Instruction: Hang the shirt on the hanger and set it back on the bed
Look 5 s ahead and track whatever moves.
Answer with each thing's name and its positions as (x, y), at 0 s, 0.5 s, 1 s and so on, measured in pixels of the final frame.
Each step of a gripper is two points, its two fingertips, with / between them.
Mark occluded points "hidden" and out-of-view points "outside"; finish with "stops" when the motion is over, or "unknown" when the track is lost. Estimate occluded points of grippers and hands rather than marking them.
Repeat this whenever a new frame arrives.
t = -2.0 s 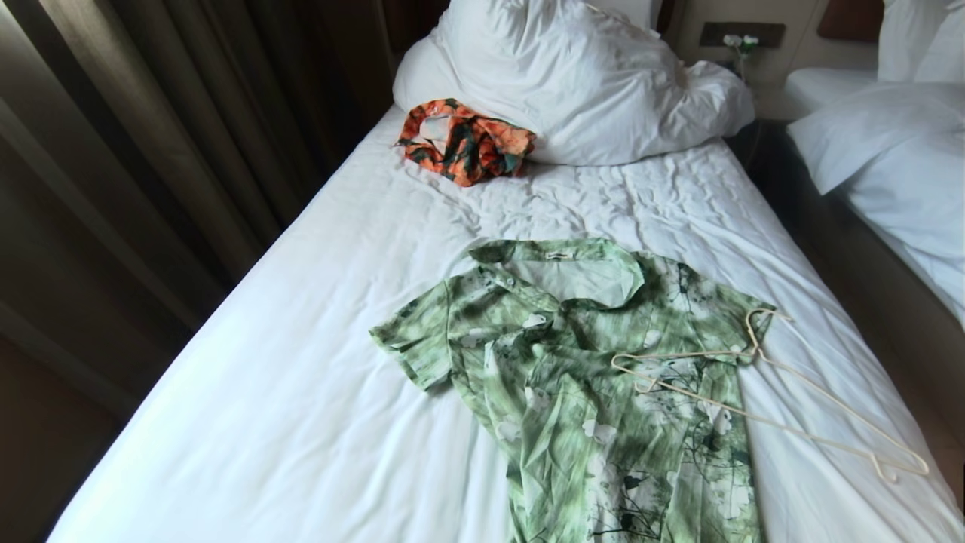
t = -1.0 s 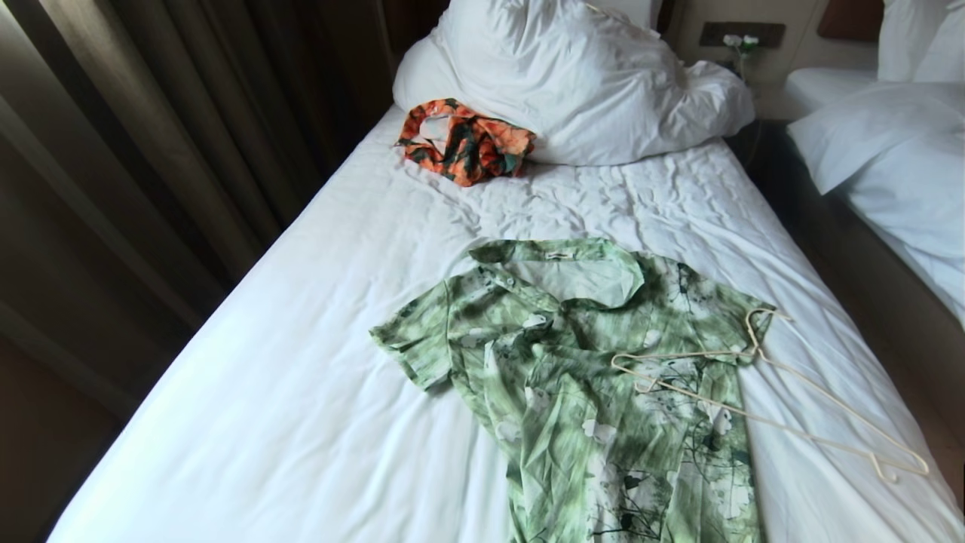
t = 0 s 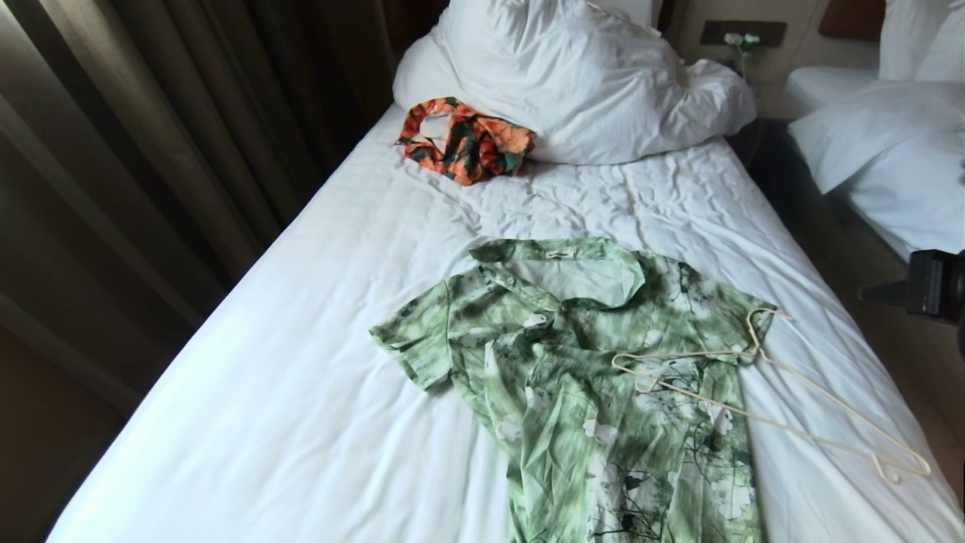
cream wire hanger: (766, 395) (766, 395) (766, 395) (766, 395) (765, 396) (764, 397) (763, 398) (762, 399) (766, 396) (797, 365) (819, 321)
robot's right gripper: (840, 300)/(842, 301) (802, 354)/(803, 354) (806, 375)/(823, 381) (798, 359)/(819, 373) (786, 399)/(797, 402) (759, 399)/(765, 403) (745, 402)/(750, 405) (747, 404)/(750, 406) (755, 397)/(755, 397) (790, 365)/(790, 364) (802, 323)/(802, 322)

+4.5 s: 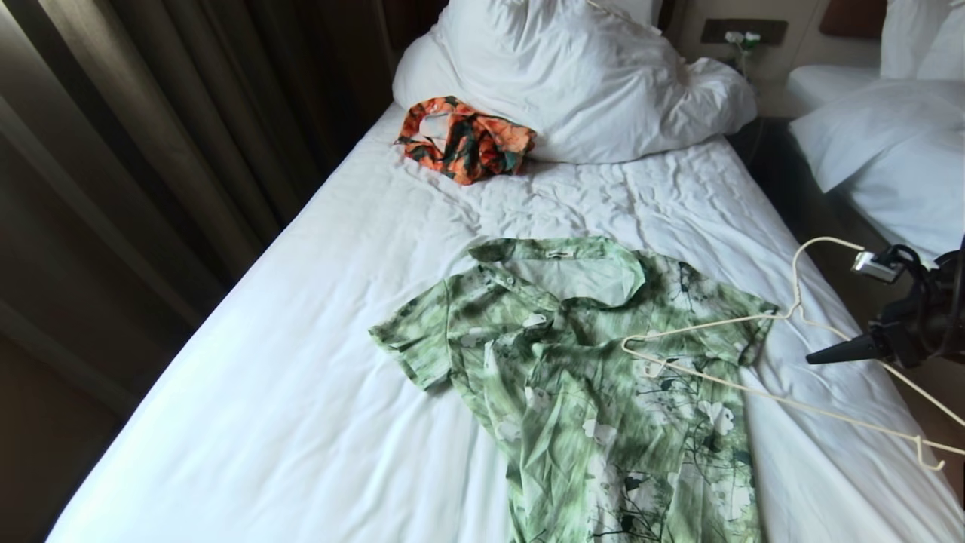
cream wire hanger: (799, 363) (819, 320) (828, 306) (839, 295) (849, 282) (853, 271) (856, 263) (859, 258) (866, 252) stops
robot's left gripper: outside outside outside outside outside outside outside (278, 382)/(279, 382) (474, 295)/(474, 295) (500, 261)/(528, 258) (473, 273)/(517, 268)
robot's right gripper: (791, 362)/(791, 362) (802, 320)/(801, 319) (814, 312)/(814, 310) (822, 303)/(821, 300) (833, 291)/(831, 288) (840, 282)/(838, 279) (842, 275)/(841, 272) (846, 269)/(845, 265) (859, 248)/(858, 245) (861, 255)/(860, 252) (861, 263)/(860, 260)

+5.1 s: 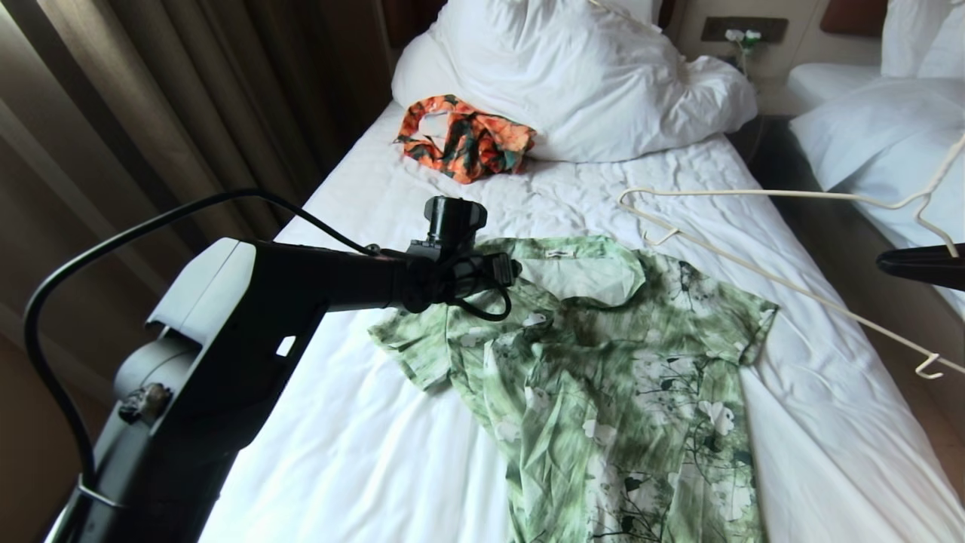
cream wire hanger: (873, 253) (873, 256) (878, 258) (879, 259) (859, 249) (783, 270) (729, 280) (689, 275) (666, 272) (646, 274) (656, 273)
robot's left gripper: (473, 271)/(518, 266) (473, 266)/(523, 260) (474, 263)/(511, 260) (492, 261)/(493, 261) (500, 249)/(501, 249) (531, 256)/(532, 256) (537, 254)/(539, 254) (545, 253)/(546, 253) (547, 253)/(549, 253) (575, 237)/(576, 237) (682, 252)/(684, 252)
robot's right gripper: (860, 265)/(859, 262) (862, 269)/(861, 266) (866, 270)/(865, 267) (870, 270)/(869, 268) (845, 260)/(844, 257) (780, 284)/(779, 282) (732, 293)/(732, 291) (697, 286)/(697, 284) (671, 286)/(670, 284) (647, 288)/(646, 286) (636, 286)/(636, 283)

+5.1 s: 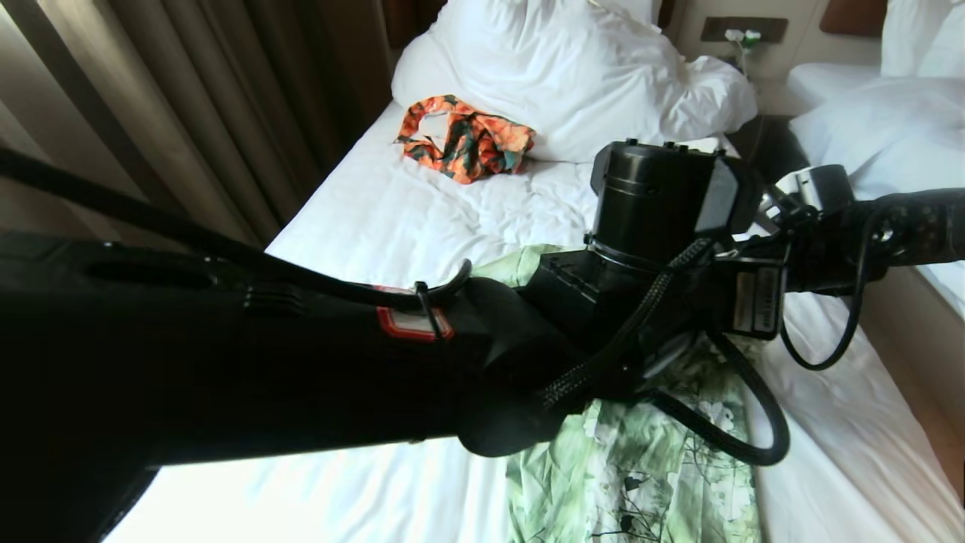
green floral shirt: (611, 383) (612, 384) (611, 385) (610, 385) (602, 386) (582, 399) (566, 409) (560, 412) stops
cream wire hanger: (660, 273) hidden hidden (675, 288) (665, 290) (631, 306) (605, 321) (597, 327) (596, 331) stops
robot's left gripper: (724, 262)/(726, 262) (795, 259)/(797, 259) (729, 260)/(798, 274) (680, 354)/(808, 410) (621, 367)/(647, 379) (440, 284)/(442, 285) (310, 292)/(359, 353) (418, 261)/(495, 343) (473, 260)/(562, 343) (504, 286)/(593, 375) (536, 315)/(579, 358)
robot's right gripper: (637, 289)/(636, 287) (649, 301)/(648, 298) (675, 313)/(673, 309) (680, 309)/(678, 306) (676, 312)/(674, 308) (632, 334)/(630, 330) (599, 355)/(597, 351) (597, 361)/(595, 356) stops

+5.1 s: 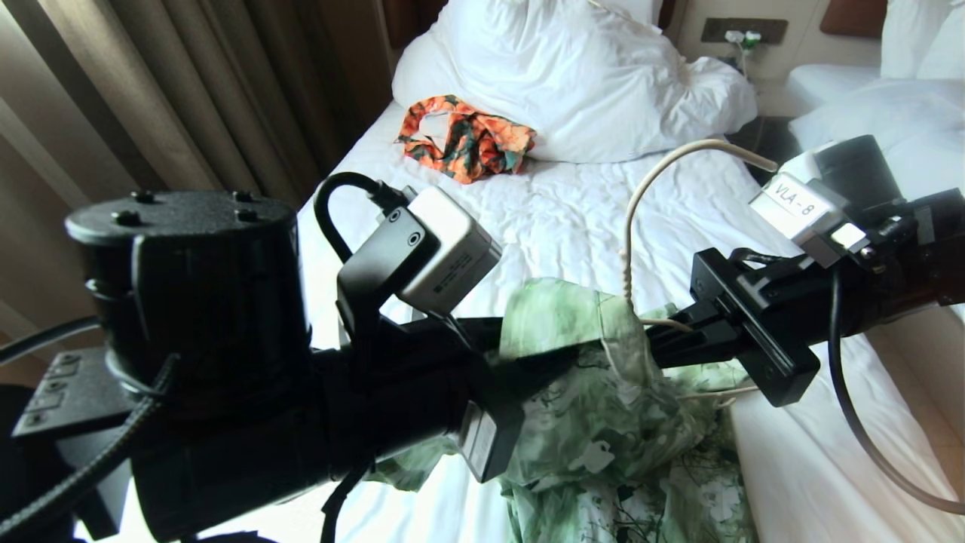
green floral shirt: (564, 418) (558, 431) (556, 426) (562, 423) (576, 425) (585, 430) (587, 430) (583, 424) stops
cream wire hanger: (596, 335) (598, 362) (582, 341) (563, 331) (596, 338) (612, 344) (614, 344) (613, 334) stops
robot's left gripper: (544, 325)/(568, 349) (547, 334)/(552, 340) (544, 324)/(549, 329) (552, 309)/(557, 313) (591, 324)/(597, 328) (609, 338)/(616, 343) (609, 336)/(616, 341) (610, 324)/(617, 328) stops
robot's right gripper: (601, 363)/(598, 357) (613, 372)/(602, 346) (669, 390)/(628, 299) (770, 343)/(730, 250) (790, 291)/(779, 250) (801, 284)/(802, 282) (784, 345)/(784, 345) (739, 393)/(740, 393) (668, 380)/(689, 377) (624, 378)/(659, 373) (606, 391)/(644, 382)

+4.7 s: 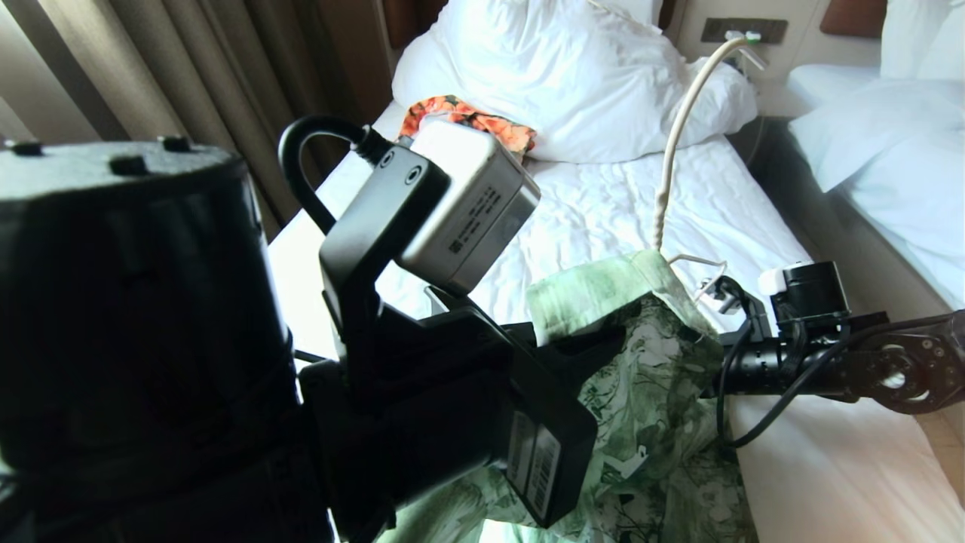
green floral shirt: (581, 421) (582, 421) (574, 418) (581, 420) (587, 422) (610, 420) (631, 414) (647, 408) (662, 403) (670, 387) (675, 365)
cream wire hanger: (611, 330) (610, 328) (606, 318) (596, 329) (586, 339) (613, 354) (628, 377) (637, 397) (660, 397) (658, 372) (651, 332)
robot's left gripper: (606, 320)/(613, 325) (607, 317)/(613, 322) (605, 309)/(612, 314) (588, 311)/(595, 316) (577, 329)/(583, 333) (602, 347)/(609, 352) (612, 367)/(618, 372) (616, 388)/(622, 393) (634, 363)/(640, 368) (644, 372)/(650, 377) (640, 317)/(646, 320)
robot's right gripper: (617, 383)/(653, 377) (607, 393)/(640, 385) (623, 390)/(624, 390) (651, 352)/(652, 352) (701, 319)/(702, 319) (716, 271)/(717, 272) (722, 255)/(723, 255) (724, 245)/(725, 245) (712, 244)/(713, 244) (721, 247)/(722, 247) (751, 242)/(751, 241)

